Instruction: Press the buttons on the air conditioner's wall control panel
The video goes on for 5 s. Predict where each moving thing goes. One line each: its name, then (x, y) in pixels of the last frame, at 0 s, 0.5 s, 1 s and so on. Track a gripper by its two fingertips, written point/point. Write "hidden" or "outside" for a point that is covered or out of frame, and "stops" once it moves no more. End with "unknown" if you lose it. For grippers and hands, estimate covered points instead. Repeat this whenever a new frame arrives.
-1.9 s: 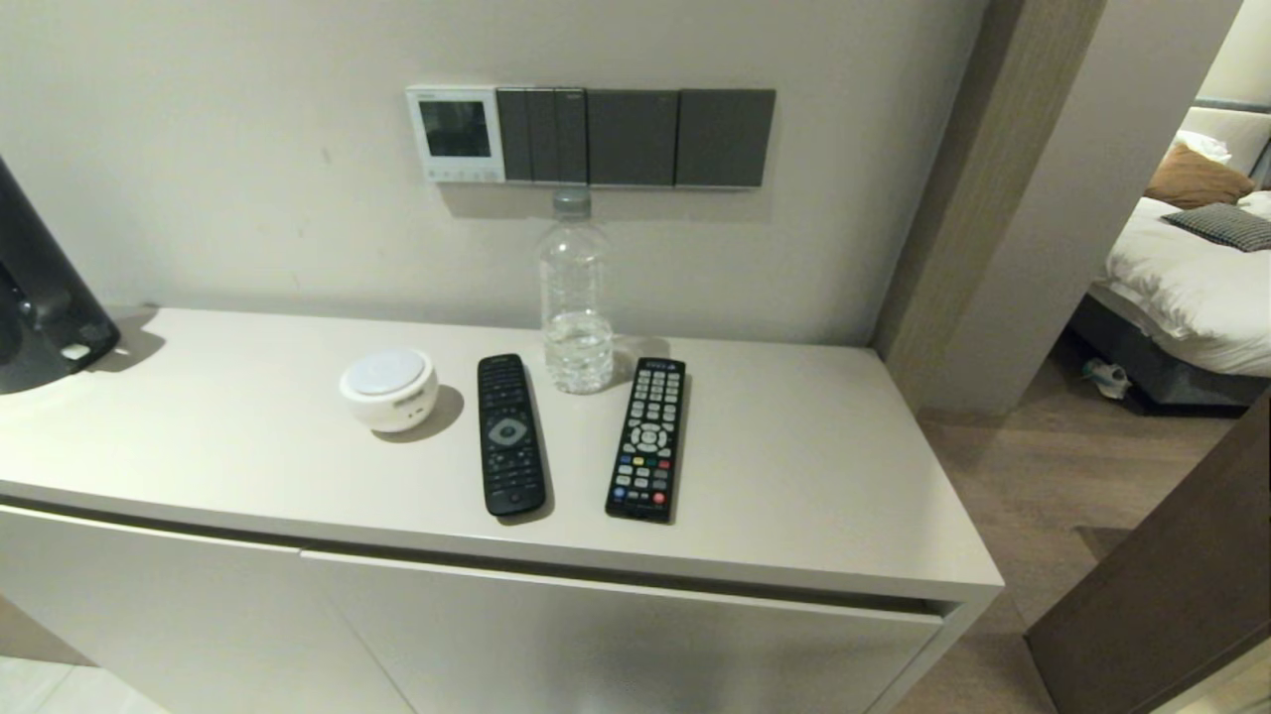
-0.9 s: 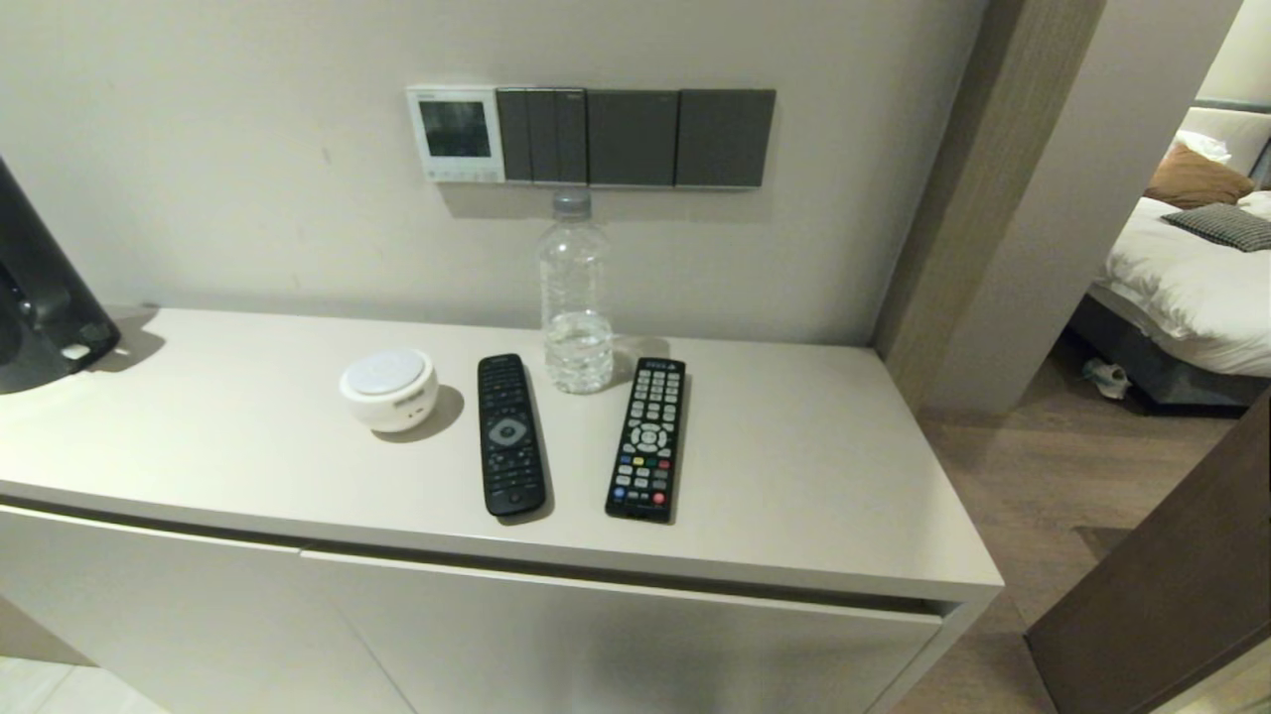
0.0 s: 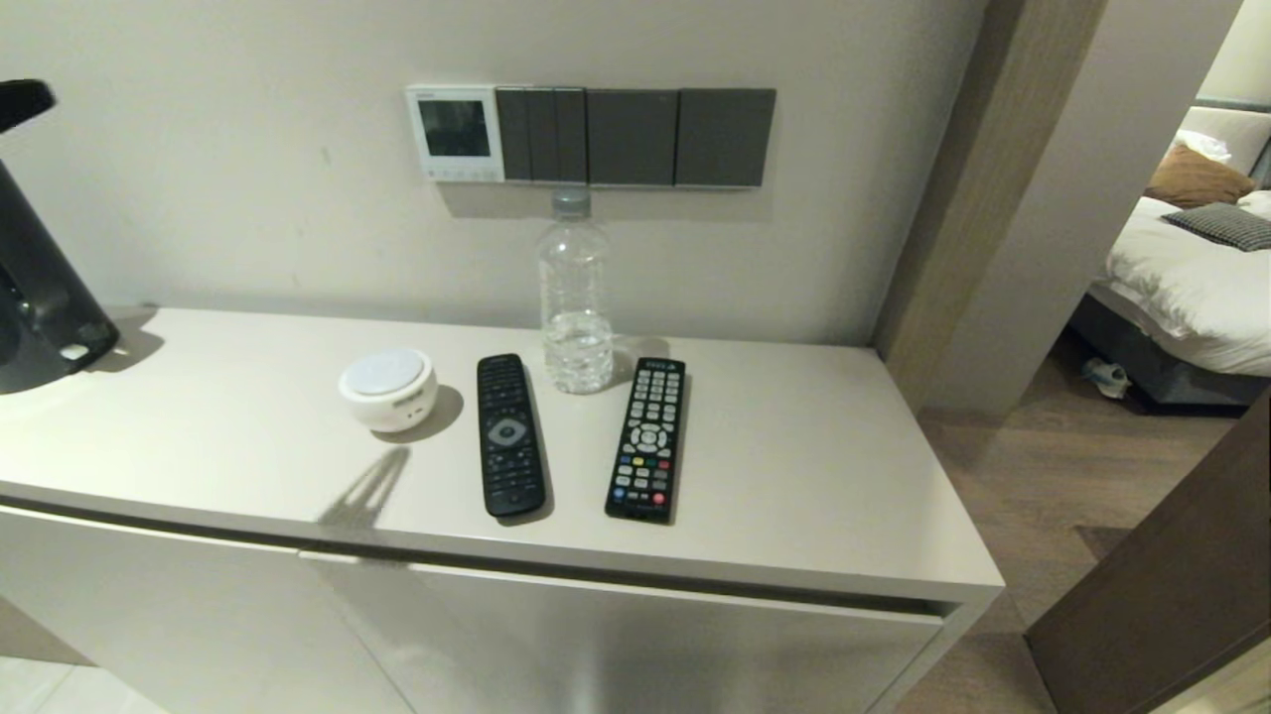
robot's left gripper: (23, 68)/(26, 67) (318, 55)/(320, 55) (452, 121)/(453, 120) (476, 147)/(478, 146) (479, 162)/(480, 162) (478, 167)/(479, 167) (479, 171)/(481, 171) (457, 147)/(458, 147) (462, 156)/(463, 156) (471, 170)/(472, 170) (466, 177)/(467, 177)

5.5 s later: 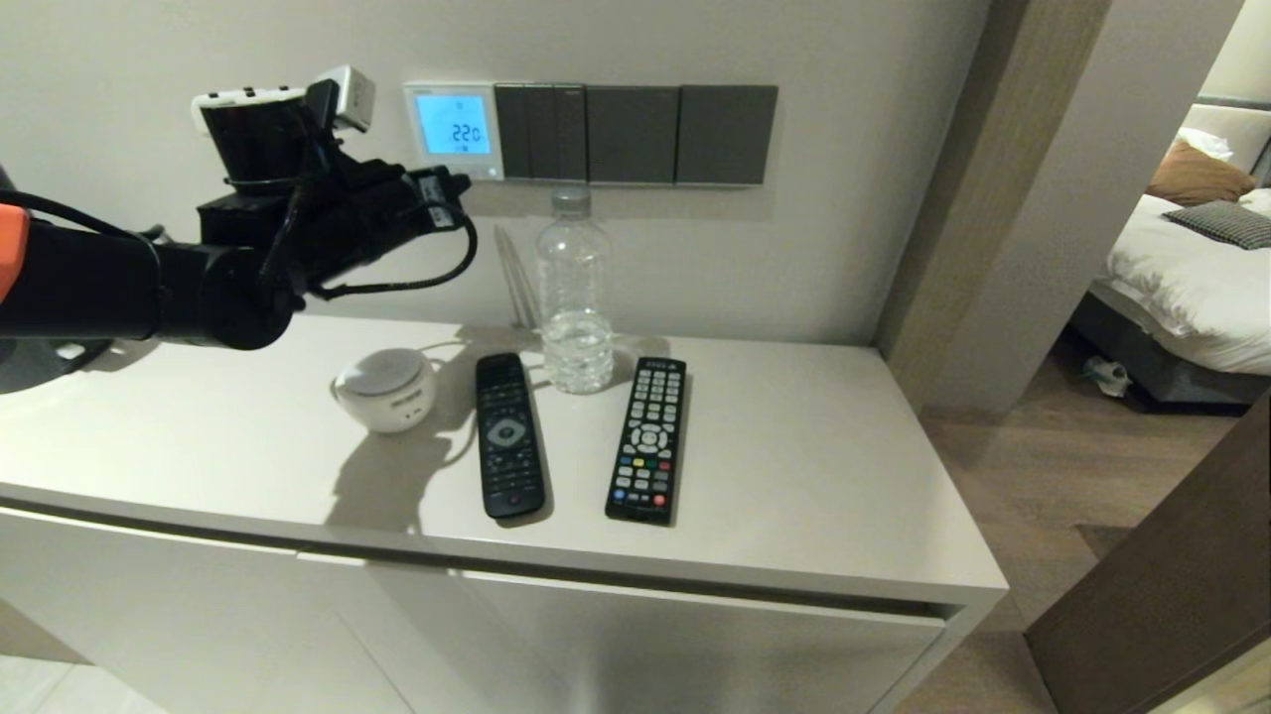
robot's left gripper: (458, 167)/(460, 167) (461, 163)/(462, 162) (466, 168)/(467, 168) (459, 167)/(461, 167) (458, 162)/(460, 161) (465, 165)/(466, 165) (461, 165)/(463, 165) (408, 133)/(409, 133) (247, 261)/(249, 261) outside (37, 702)/(40, 702)

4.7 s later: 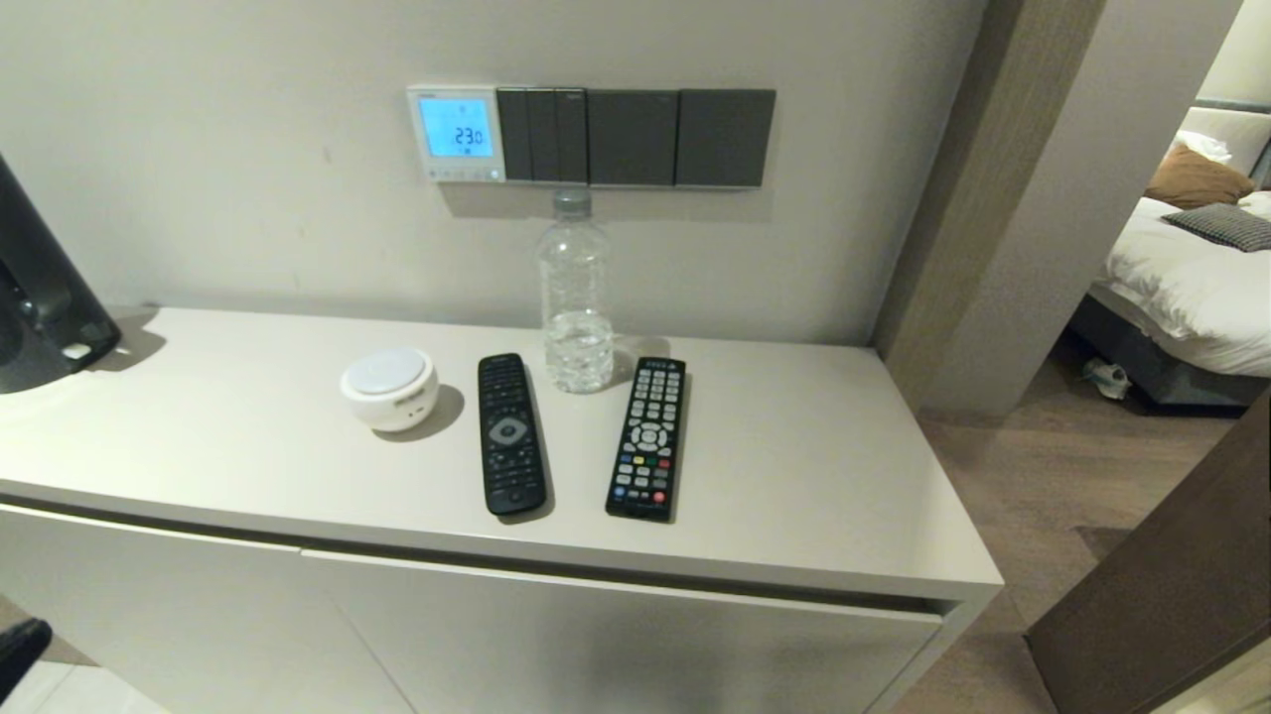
robot's left gripper: (11, 616)/(14, 616) outside outside outside stops

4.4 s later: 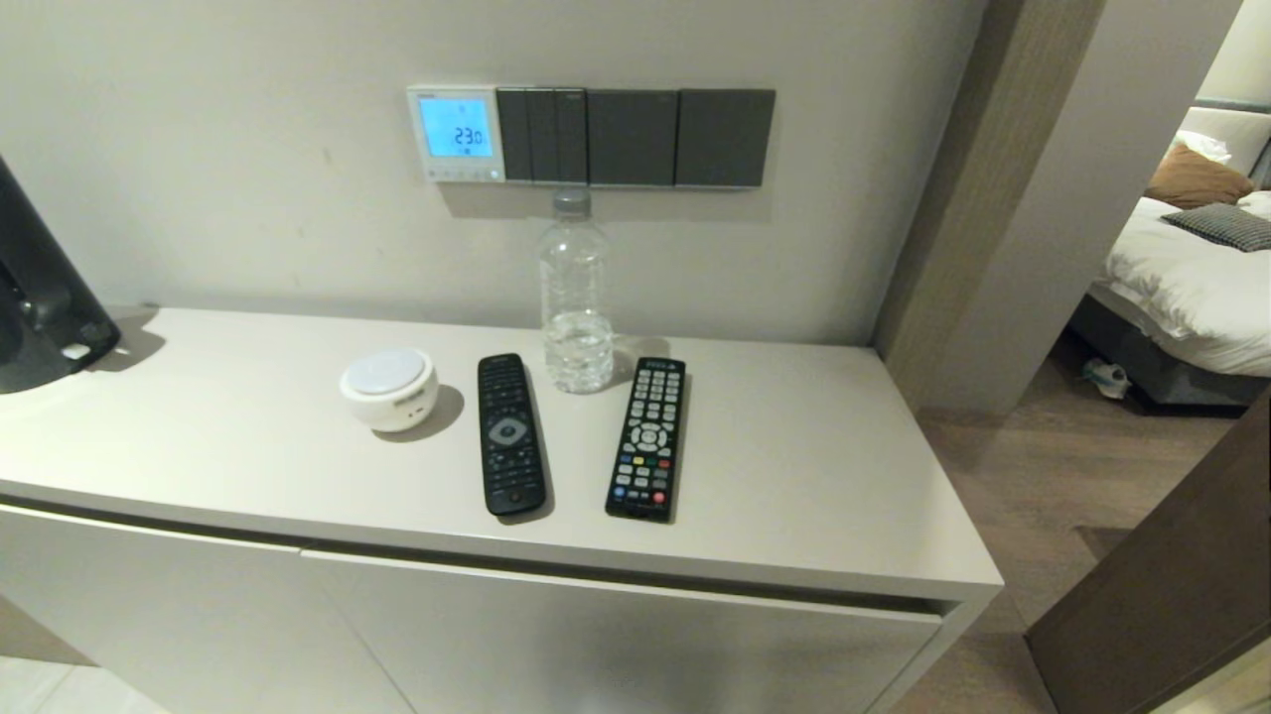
robot's left gripper: outside outside outside outside (203, 150)/(205, 150) (398, 131)/(400, 131) (465, 160)/(467, 160) (484, 168)/(485, 168) (488, 163)/(490, 163) (492, 168)/(493, 168) (482, 166)/(483, 165)

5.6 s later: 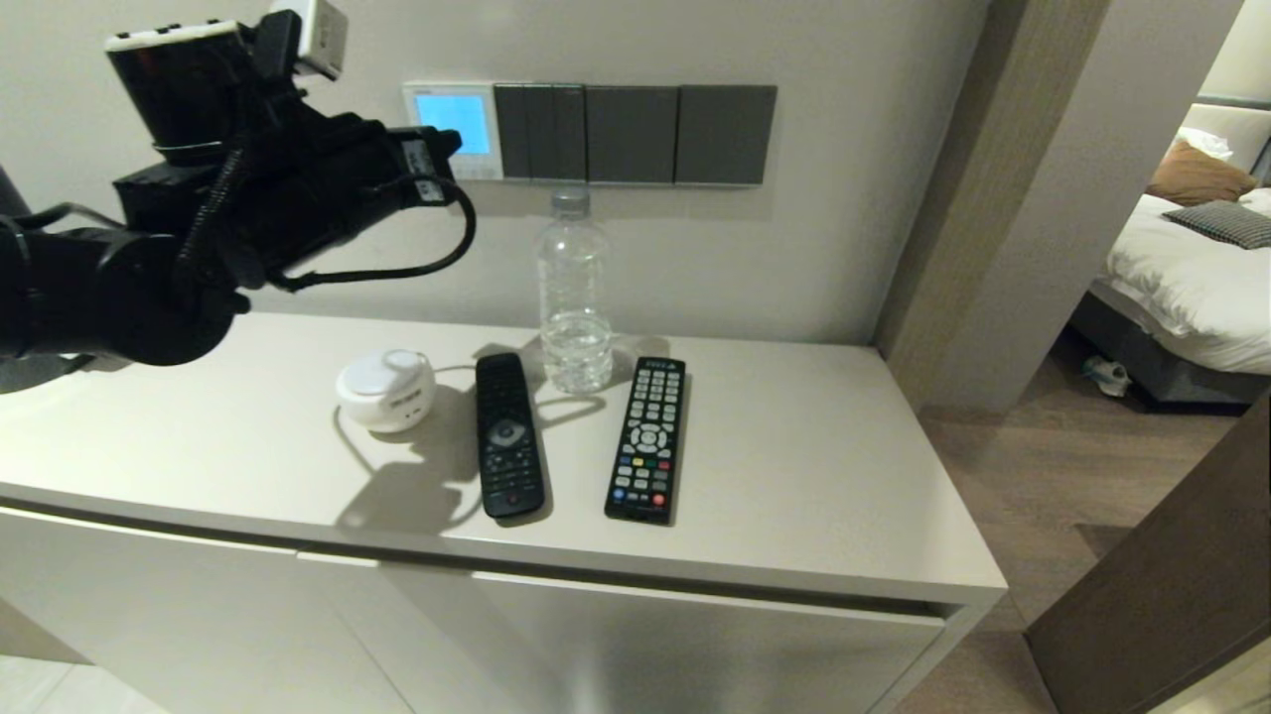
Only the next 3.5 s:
robot's left gripper: (444, 124)/(446, 124) (157, 83)/(160, 83) outside outside outside outside outside outside

